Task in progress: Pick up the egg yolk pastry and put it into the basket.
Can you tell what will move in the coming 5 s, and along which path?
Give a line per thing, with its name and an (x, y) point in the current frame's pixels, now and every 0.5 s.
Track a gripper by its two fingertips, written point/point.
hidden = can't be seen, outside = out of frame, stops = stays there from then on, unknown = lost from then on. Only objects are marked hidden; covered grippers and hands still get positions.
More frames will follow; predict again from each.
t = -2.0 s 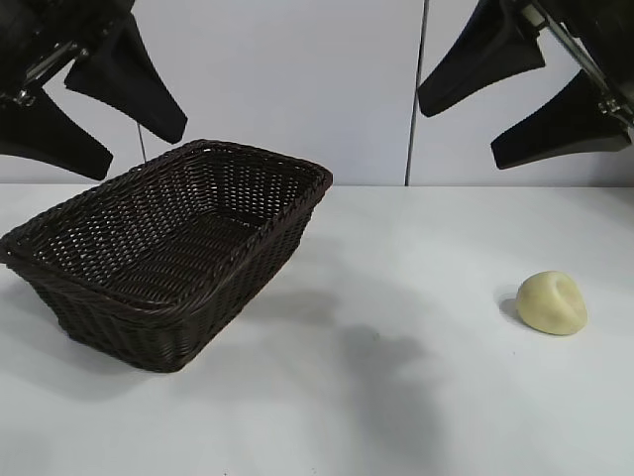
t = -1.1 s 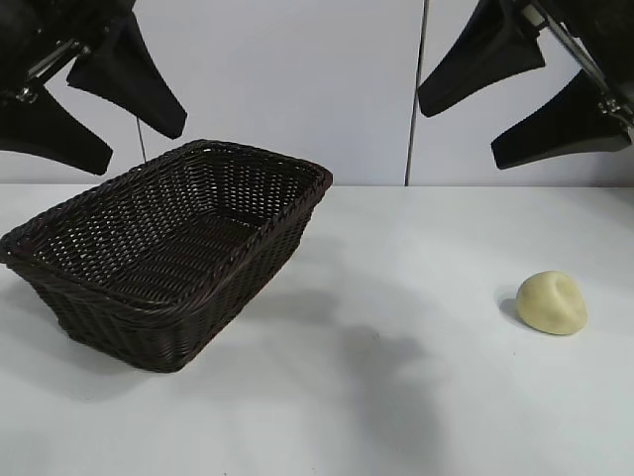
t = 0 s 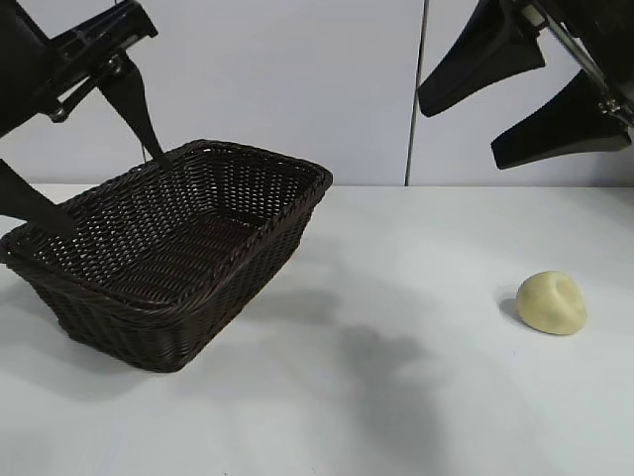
dark brown wicker basket: (168, 252) (168, 252) (168, 252) (168, 252) (168, 252) (187, 247) (183, 236) (234, 210) (253, 251) (271, 273) (272, 274)
left gripper: (72, 232)/(167, 167) (10, 245)/(98, 175) (25, 289)/(109, 224) (39, 334)/(121, 273) (67, 322)/(100, 296) (77, 310)/(92, 291) (55, 273)/(68, 259) (84, 214)/(104, 203) (109, 235)/(128, 228) (127, 260)/(146, 253) (94, 219)/(140, 208)

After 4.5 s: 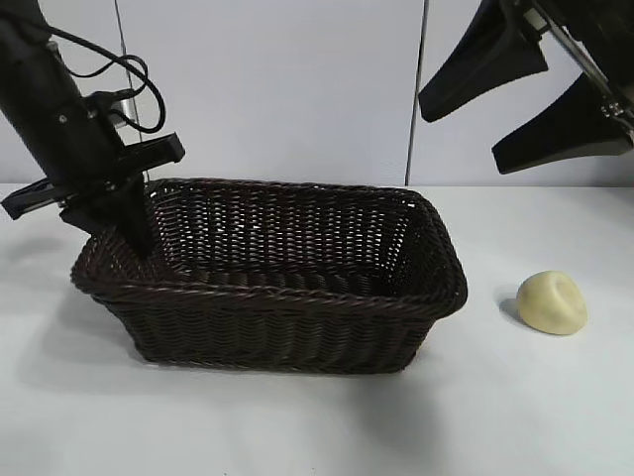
left gripper: (129, 262)/(147, 255) (95, 221)/(140, 210) (62, 180)/(134, 164) (10, 178)/(89, 176) outside outside outside outside outside outside outside
right gripper: (423, 111)/(496, 163) (424, 112)/(498, 164) (425, 114)/(499, 165) (425, 114)/(499, 165) (425, 114)/(499, 165) (425, 114)/(499, 165) (425, 114)/(499, 165) (425, 114)/(499, 165) (425, 114)/(499, 165) (430, 112)/(505, 161) (452, 133)/(535, 175)

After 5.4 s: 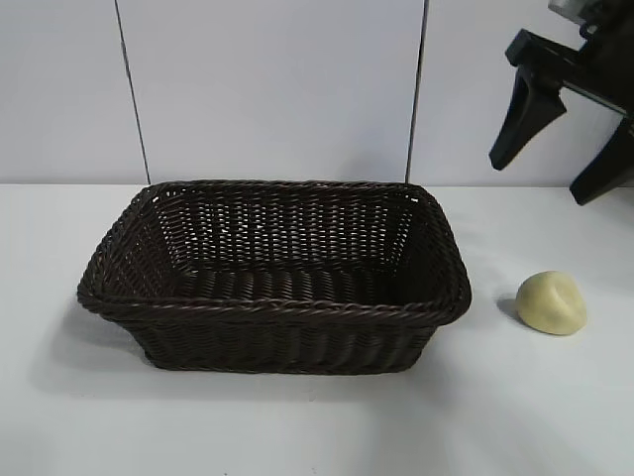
pale yellow egg yolk pastry: (551, 302) (551, 302) (553, 303) (565, 296) (566, 149) (424, 145) (287, 153) (285, 254) (285, 288) stops
right gripper: (495, 165)/(578, 199) (512, 234)/(592, 265) (510, 287)/(589, 315) (563, 292)/(593, 289) (562, 144)/(595, 134) (419, 141)/(450, 129) (286, 151)/(315, 140) (284, 253)/(308, 241) (263, 245)/(322, 243) (309, 190)/(381, 189) (441, 161)/(511, 160)

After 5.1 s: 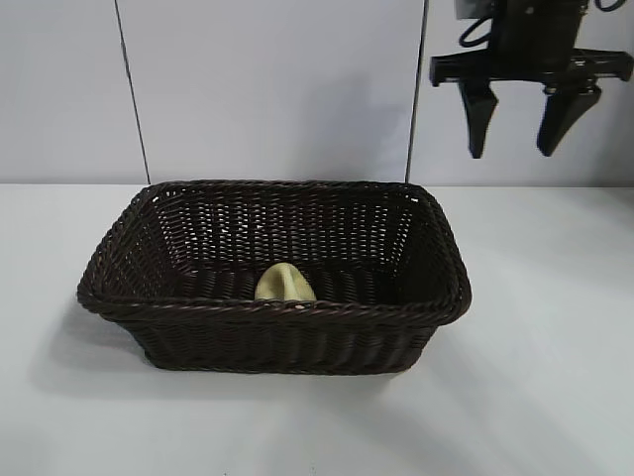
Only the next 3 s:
right gripper: (477, 157)/(546, 155) (565, 155)/(631, 153) (605, 177)/(632, 176) outside outside outside outside

